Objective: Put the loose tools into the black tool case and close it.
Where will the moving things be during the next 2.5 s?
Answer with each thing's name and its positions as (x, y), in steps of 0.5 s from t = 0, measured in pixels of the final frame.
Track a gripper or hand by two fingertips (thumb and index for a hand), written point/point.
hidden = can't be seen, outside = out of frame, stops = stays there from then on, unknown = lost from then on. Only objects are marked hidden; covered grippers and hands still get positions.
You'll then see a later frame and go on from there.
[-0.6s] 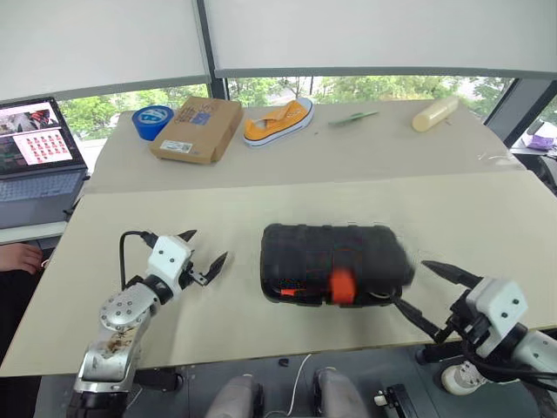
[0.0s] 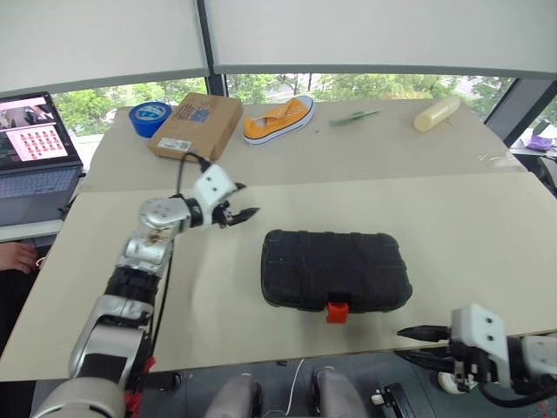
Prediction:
black tool case with orange latch: (335, 272) (333, 259) (332, 256) (327, 254) (323, 251) (312, 248)
left gripper: (246, 185)/(259, 208) (284, 239)/(283, 246) (333, 244)/(332, 251) (335, 246)/(333, 252) (336, 248)/(334, 253) (324, 245)/(321, 251)
right gripper: (397, 333)/(394, 352) (376, 270)/(377, 273) (391, 280)/(390, 282) (382, 268)/(382, 271) (374, 257)/(373, 259) (379, 246)/(379, 249)
human hand: (36, 249)/(37, 258) (30, 249)/(33, 258) (30, 247)/(33, 256) (32, 250)/(34, 259) (33, 253)/(36, 261) (26, 260)/(29, 268)

